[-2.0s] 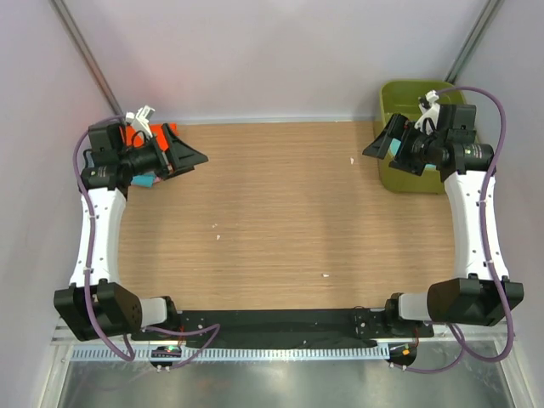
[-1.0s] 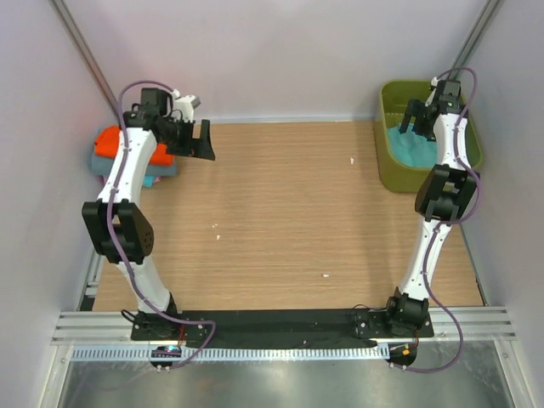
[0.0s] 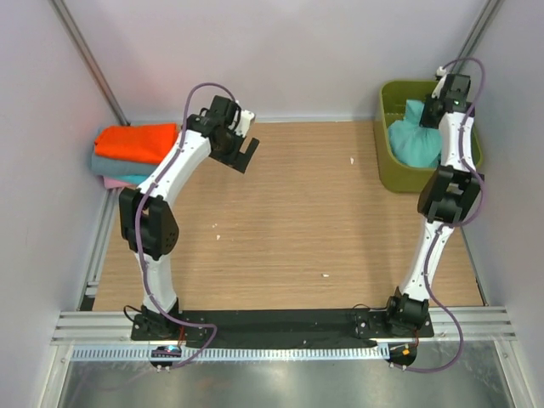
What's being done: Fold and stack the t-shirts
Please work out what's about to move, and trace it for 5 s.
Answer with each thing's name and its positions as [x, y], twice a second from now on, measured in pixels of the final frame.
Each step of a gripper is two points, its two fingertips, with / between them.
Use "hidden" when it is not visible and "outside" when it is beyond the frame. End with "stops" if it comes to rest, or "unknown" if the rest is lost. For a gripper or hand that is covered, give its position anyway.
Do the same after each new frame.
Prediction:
turquoise t-shirt: [416, 138] [402, 48] [310, 207] [318, 214] [318, 214] [318, 214] [317, 214] [296, 203] [236, 168] [276, 192] [291, 201]
robot's left gripper: [219, 160]/[244, 171] [192, 139]/[222, 148] [183, 161]/[212, 165] [247, 181]/[268, 185] [258, 168]/[273, 169] [261, 174]/[271, 174] [270, 176]/[271, 176] [255, 134]/[255, 134] [249, 113]/[249, 113] [323, 157]/[329, 163] [242, 182]/[255, 186]
robot's right gripper: [422, 122]/[422, 122] [409, 26]/[410, 25] [352, 120]/[378, 111] [346, 146]/[368, 138] [348, 160]/[371, 151] [354, 159]/[377, 151] [356, 158]/[380, 150] [363, 154]/[388, 147] [363, 149]/[388, 143] [378, 151]/[405, 146] [361, 217]/[376, 206]

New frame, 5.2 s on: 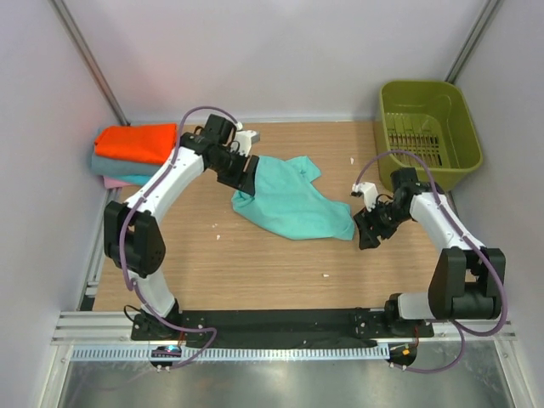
turquoise t-shirt: [291, 201] [291, 201] [291, 201] [291, 201] [291, 202] [286, 223] stops
robot's left gripper: [242, 189]/[254, 194] [235, 186]/[247, 190] [249, 155]/[260, 158] [258, 168]/[266, 170] [263, 171]/[263, 171] [246, 217]/[258, 229] [257, 174]/[270, 179] [260, 151]/[275, 156] [266, 160]/[280, 163] [268, 163]/[282, 165] [267, 168]/[281, 170]
robot's right gripper: [360, 246]/[370, 235] [348, 208]/[360, 198] [338, 191]/[351, 184] [339, 196]/[353, 189] [342, 194]/[356, 186] [344, 193]/[359, 184] [331, 198]/[345, 190] [307, 188]/[319, 178] [309, 187]/[321, 177] [310, 182]/[323, 174] [313, 176]/[324, 170]

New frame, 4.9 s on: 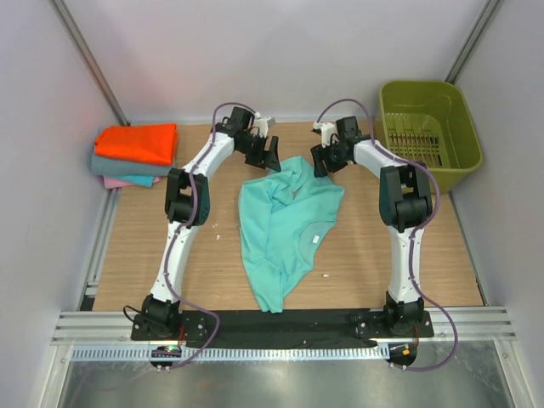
turquoise t-shirt: [286, 226] [286, 226] [300, 215] [298, 214] [295, 219] [284, 223] [279, 228] stops
robot's left gripper: [267, 168]/[281, 170] [270, 169]/[284, 171] [283, 154]/[297, 159] [276, 186]/[279, 187] [246, 205]/[248, 205] [212, 219]/[216, 219] [213, 126]/[232, 134] [244, 155]/[256, 169] [249, 142]/[262, 157] [252, 150]/[263, 162] [252, 158]/[260, 166]
robot's right gripper: [314, 175]/[325, 169] [317, 175]/[317, 175] [330, 150]/[331, 150] [335, 152]/[336, 152] [340, 151]/[340, 151] [341, 155]/[341, 155] [340, 158]/[340, 158] [341, 165]/[341, 165] stops

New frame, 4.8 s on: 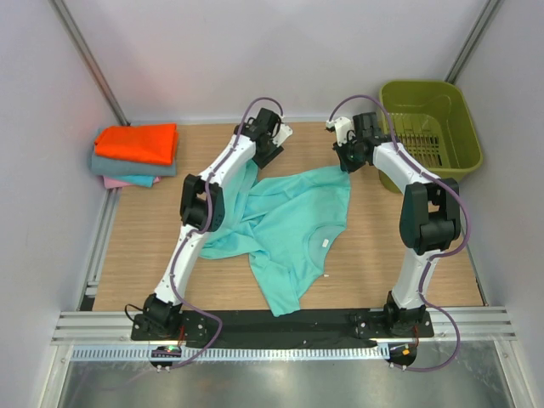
turquoise t-shirt: [279, 228] [279, 228] [280, 222] [301, 148] [325, 152] [346, 157] stops
robot's left gripper: [252, 155]/[261, 165] [252, 160]/[256, 164] [254, 140]/[255, 141] [175, 80]/[175, 80] [196, 138]/[207, 142] [276, 174]/[282, 180] [288, 162]/[293, 177] [303, 160]/[305, 175] [305, 160]/[308, 174] [306, 165]/[308, 178] [306, 168]/[307, 176]
robot's right gripper: [342, 167]/[342, 167] [342, 167]/[342, 167] [347, 163]/[348, 163] [388, 93]/[388, 93] [390, 120]/[390, 120] [381, 145]/[382, 145] [386, 153]/[386, 153] stops

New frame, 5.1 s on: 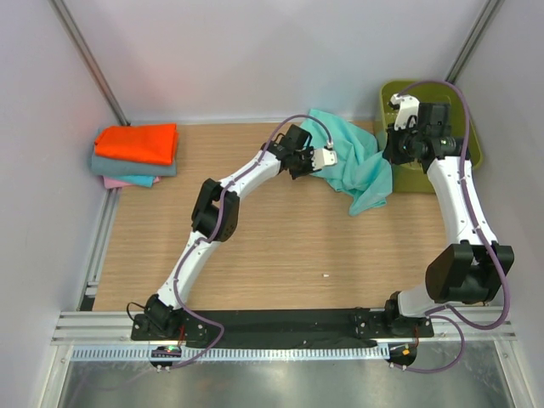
turquoise t-shirt: [348, 160] [348, 160] [312, 147] [296, 161] [304, 187] [316, 231] [309, 269] [298, 258] [286, 230] [283, 219] [283, 212]
robot's left gripper: [306, 171]/[307, 175] [300, 172]/[300, 172] [228, 97]/[228, 97] [194, 123]/[194, 123] [143, 120]/[143, 120] [150, 139]/[150, 139] [198, 211]/[198, 211] [199, 194]/[199, 194] [205, 153]/[205, 153] [207, 159]/[207, 159] [201, 156]/[201, 156]
robot's right gripper: [385, 154]/[385, 154] [387, 152]/[387, 152] [398, 100]/[398, 100] [413, 99]/[414, 99] [461, 107]/[461, 106] [470, 106]/[471, 106] [376, 151]/[377, 151] [342, 154]/[342, 154] [338, 129]/[338, 129] [336, 126]/[336, 126] [328, 117]/[328, 117]

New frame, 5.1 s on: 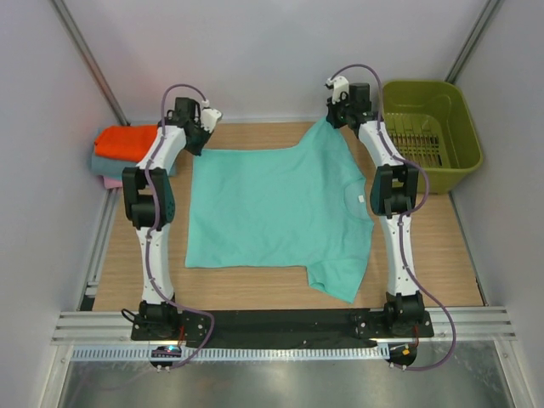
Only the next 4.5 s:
turquoise t-shirt: [283, 210] [283, 210] [283, 214] [283, 221] [283, 226] [283, 227] [283, 227] [282, 224] [281, 213] [281, 200]
robot's left gripper: [200, 153]/[200, 153] [200, 158]/[200, 158] [196, 164]/[196, 164] [194, 174]/[194, 174] [195, 191]/[196, 191] [197, 180]/[208, 186] [212, 194]/[220, 196] [214, 187]/[222, 189] [214, 170]/[224, 172] [215, 157]/[225, 159]
robot's right gripper: [327, 117]/[328, 117] [334, 122]/[334, 122] [335, 144]/[335, 144] [341, 157]/[341, 157] [338, 188]/[340, 187] [334, 182]/[342, 176] [327, 188]/[333, 184] [327, 187]/[334, 184] [326, 170]/[333, 167] [327, 155]/[335, 150]

